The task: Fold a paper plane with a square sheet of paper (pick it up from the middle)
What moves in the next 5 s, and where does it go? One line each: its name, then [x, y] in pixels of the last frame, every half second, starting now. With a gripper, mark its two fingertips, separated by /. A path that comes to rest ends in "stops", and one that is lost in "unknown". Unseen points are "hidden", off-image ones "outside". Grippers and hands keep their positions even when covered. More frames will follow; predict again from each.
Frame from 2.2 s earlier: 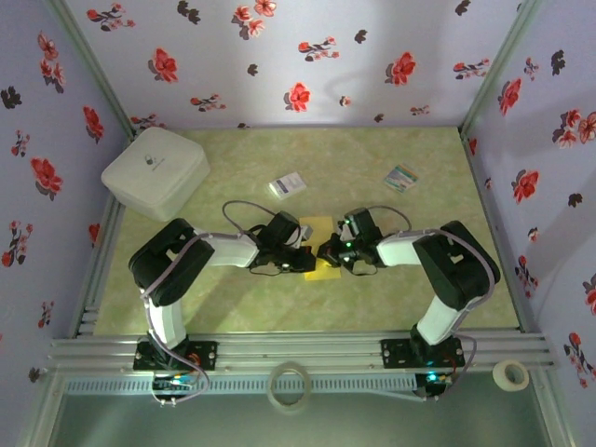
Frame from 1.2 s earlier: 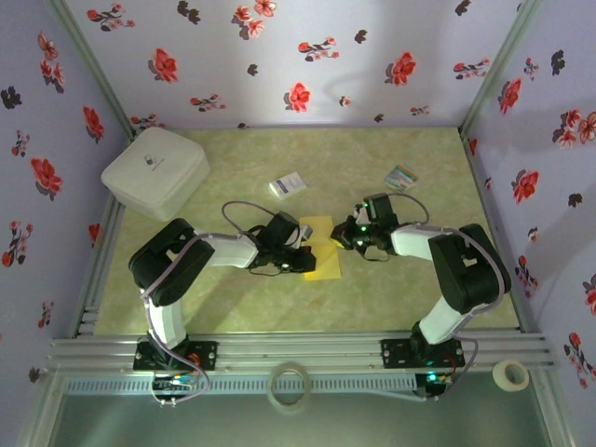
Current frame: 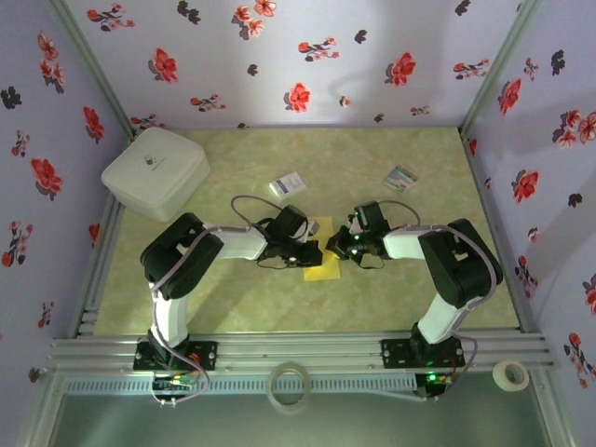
robot's left gripper: [322, 264]/[322, 264] [311, 276]/[311, 276] [306, 278]/[306, 278] [316, 243]/[316, 243] [311, 257]/[311, 257] stops
robot's right gripper: [327, 249]/[327, 250] [327, 249]/[327, 250] [326, 248]/[327, 249] [331, 240]/[337, 244] [331, 258]/[339, 264] [328, 265]/[338, 272] [321, 256]/[332, 265] [324, 243]/[333, 251] [326, 241]/[331, 246] [328, 243]/[330, 246] [329, 245]/[330, 245]

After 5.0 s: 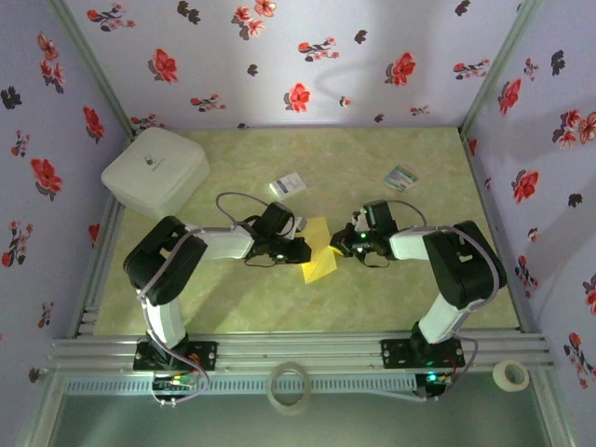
yellow paper sheet: [316, 250] [332, 241] [345, 243] [343, 246] [321, 252] [312, 254] stops
robot's left gripper: [309, 259]/[311, 259] [294, 232]/[298, 232] [265, 227]/[270, 227] [233, 226]/[239, 225] [234, 233]/[243, 232] [266, 237]/[273, 237] [287, 250]/[294, 249] [288, 252]/[298, 250] [291, 256]/[300, 253] [294, 256]/[301, 254] [297, 255]/[303, 253]
robot's right gripper: [329, 245]/[329, 245] [340, 227]/[341, 227] [366, 223]/[366, 223] [335, 241]/[335, 241] [291, 251]/[301, 248] [332, 238]/[335, 240] [327, 247]/[327, 248] [325, 255]/[325, 256] stops

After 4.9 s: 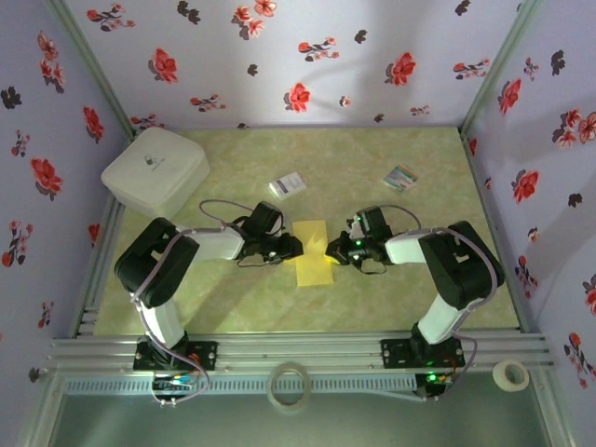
yellow paper sheet: [313, 253] [313, 253] [311, 252] [304, 250] [304, 250] [304, 250] [304, 250] [304, 252] [303, 255] [301, 258] [299, 261]
robot's left gripper: [296, 256]/[302, 253] [298, 254]/[302, 252] [299, 252]/[299, 252] [293, 249]/[293, 249] [293, 250]/[293, 250] [293, 250]/[293, 250] [293, 250]/[293, 250] [293, 250]/[293, 250] [285, 252]/[292, 249] [277, 246]/[283, 243] [289, 239]/[291, 238]
robot's right gripper: [325, 255]/[326, 255] [325, 255]/[326, 255] [325, 252]/[328, 254] [314, 252]/[322, 252] [294, 286]/[305, 271] [297, 283]/[306, 268] [298, 275]/[304, 266] [300, 272]/[302, 270] [301, 274]/[301, 273] [294, 281]/[295, 280] [297, 280]/[297, 280]

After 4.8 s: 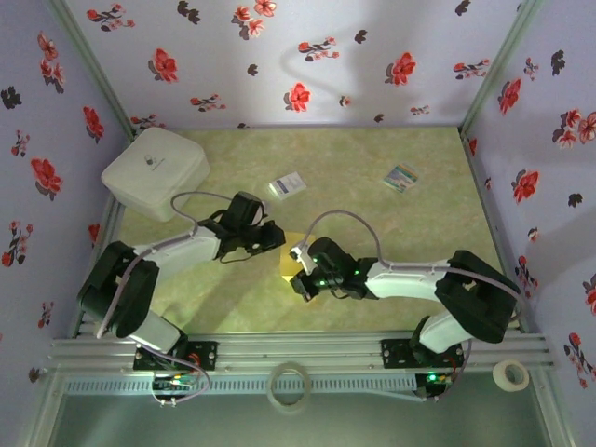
robot's left gripper: [282, 241]/[284, 240] [296, 242]/[297, 242] [296, 248]/[296, 248] [296, 248]/[296, 248] [296, 248]/[296, 248] [296, 248]/[296, 248] [296, 248]/[296, 248] [293, 248]/[296, 246] [291, 243]/[291, 243] [301, 263]/[301, 263] [300, 267]/[300, 267]
robot's right gripper: [292, 282]/[293, 282] [298, 277]/[298, 277] [303, 273]/[303, 273] [307, 270]/[307, 270] stops

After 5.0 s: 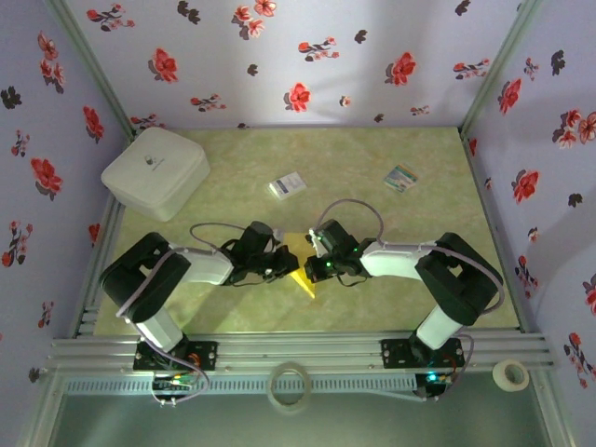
robot's right gripper: [308, 271]/[309, 271] [306, 272]/[310, 271] [306, 262]/[309, 262] [298, 283]/[298, 283] [300, 285]/[300, 285] [302, 288]/[303, 288] [309, 297]/[310, 297] [302, 276]/[303, 277] [305, 285]/[305, 285] stops

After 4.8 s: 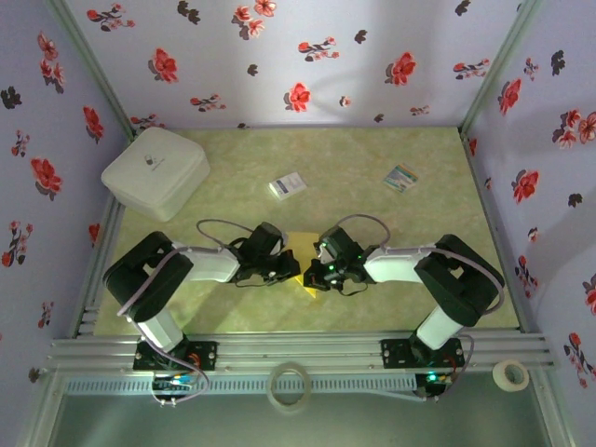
robot's left gripper: [300, 273]/[300, 273] [289, 262]/[289, 262] [280, 253]/[280, 253] [294, 267]/[294, 267] [294, 267]/[294, 267] [294, 266]/[294, 266] [293, 266]/[293, 266] [293, 266]/[293, 266] [293, 265]/[293, 265] [292, 265]/[292, 265] [302, 272]/[302, 272]
robot's right gripper: [305, 284]/[306, 284] [305, 284]/[306, 285] [305, 284]/[306, 284] [305, 284]/[306, 284] [297, 275]/[298, 275] [300, 278]/[301, 278] [302, 283]/[303, 283] [313, 292]/[314, 292] [306, 284]/[307, 284] stops

